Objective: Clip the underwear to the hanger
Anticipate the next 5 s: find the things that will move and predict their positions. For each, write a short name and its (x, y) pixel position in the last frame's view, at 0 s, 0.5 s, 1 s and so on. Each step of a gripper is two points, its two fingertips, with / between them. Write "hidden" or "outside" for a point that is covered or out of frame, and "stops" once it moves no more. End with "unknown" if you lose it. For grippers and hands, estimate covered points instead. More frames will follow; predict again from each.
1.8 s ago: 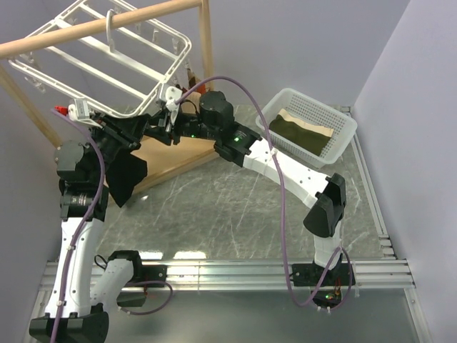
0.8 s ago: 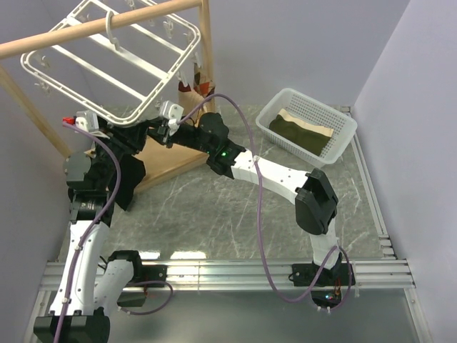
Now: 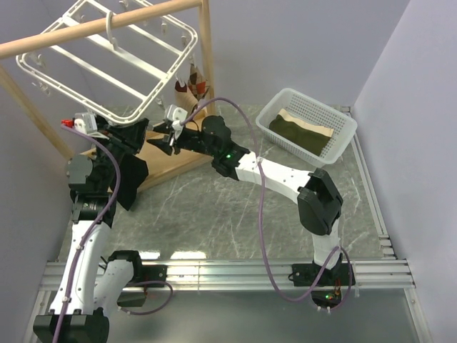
robot's right gripper: (147, 139)/(151, 129) (159, 141)/(162, 133) (157, 157)/(163, 153) (148, 151)/(153, 153) (145, 158)/(149, 161) (140, 164)/(143, 167) (139, 167)/(139, 167) (153, 169)/(153, 169) (146, 159)/(148, 161) (145, 163)/(149, 167) (142, 163)/(145, 168)

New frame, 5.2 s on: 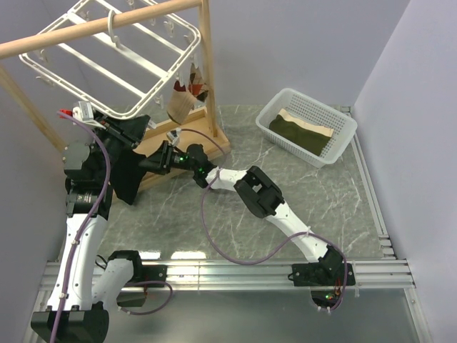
black underwear: (126, 170) (133, 170) (141, 161) (145, 164) (147, 153) (148, 150) (146, 151) (146, 151) (146, 150) stops
robot's right gripper: (139, 164)/(141, 168) (152, 170)/(152, 170) (159, 157)/(159, 157) (168, 162)/(168, 162) (160, 136)/(160, 136) (158, 139)/(158, 139) (155, 139)/(155, 139) (153, 136)/(153, 136) (150, 132)/(150, 132) (150, 130)/(150, 130) (148, 128)/(148, 128)

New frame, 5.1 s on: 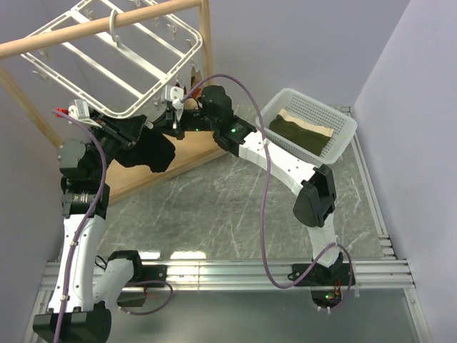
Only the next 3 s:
black underwear: (144, 147) (143, 148) (142, 149) (146, 147) (151, 145) (165, 138) (174, 131)
beige and red argyle underwear: (191, 93) (191, 93) (192, 94) (191, 89) (188, 83) (178, 75) (166, 73)
robot's left gripper: (140, 116)/(143, 115) (138, 116)/(144, 114) (133, 117)/(146, 113) (129, 127)/(149, 125) (135, 163)/(159, 165) (132, 174)/(157, 177) (123, 170)/(150, 174)
robot's right gripper: (148, 128)/(148, 128) (147, 129)/(147, 129) (146, 129)/(146, 129) (148, 126)/(148, 126) (165, 136)/(169, 130) (197, 147)/(208, 132) (264, 163)/(282, 150)

